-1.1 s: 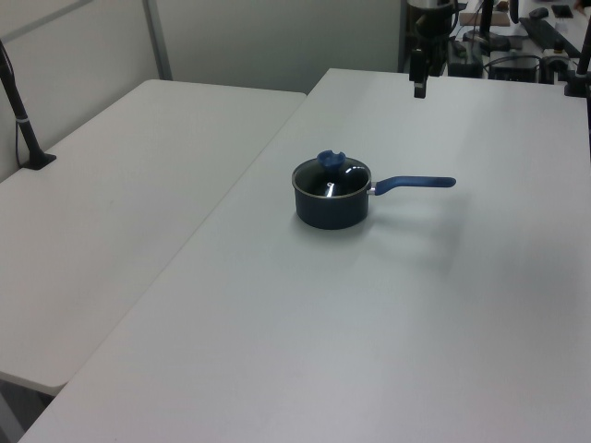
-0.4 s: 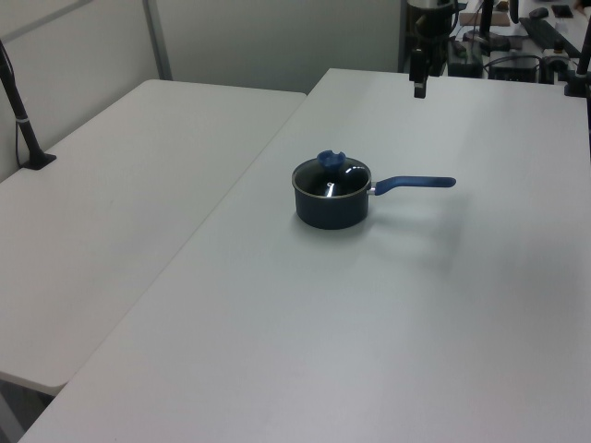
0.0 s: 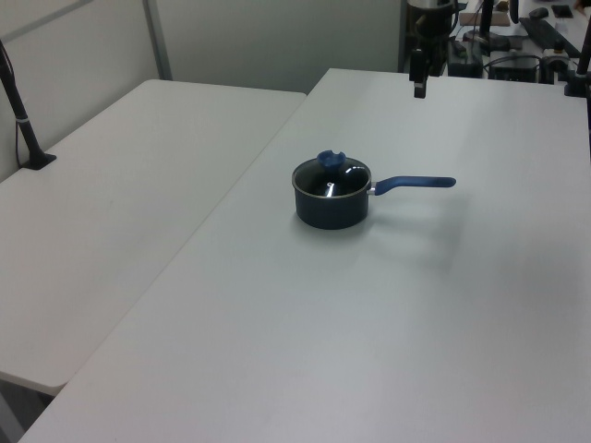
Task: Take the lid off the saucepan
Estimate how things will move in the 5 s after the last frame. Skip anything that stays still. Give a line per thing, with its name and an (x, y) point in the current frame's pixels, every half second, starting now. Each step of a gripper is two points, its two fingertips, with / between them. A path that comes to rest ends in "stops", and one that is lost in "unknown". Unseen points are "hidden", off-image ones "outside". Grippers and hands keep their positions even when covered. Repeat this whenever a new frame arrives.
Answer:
glass lid with blue knob: (331, 175) (331, 175) (331, 175) (331, 175) (331, 176) (331, 176) (331, 176) (330, 175) (347, 163) (384, 138) (421, 143)
robot gripper: (419, 97)/(434, 77) (418, 98)/(433, 78) (382, 114)/(395, 95) (333, 156)/(350, 136) (320, 169)/(338, 150) (321, 168)/(337, 150) (323, 172)/(337, 154) (324, 173)/(336, 157) (342, 159)/(352, 146) (380, 135)/(388, 122) (418, 140)/(423, 127)

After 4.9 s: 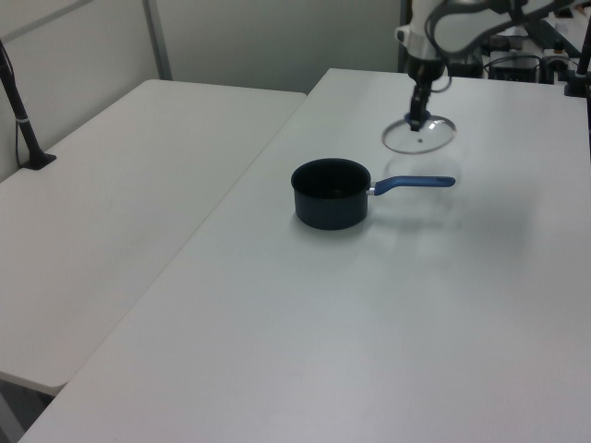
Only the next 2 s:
glass lid with blue knob: (418, 134) (429, 167) (428, 171) stops
robot gripper: (415, 130)/(420, 117) (427, 166)/(432, 152) (427, 169)/(433, 151) (428, 140)/(438, 120) (426, 106)/(440, 86)

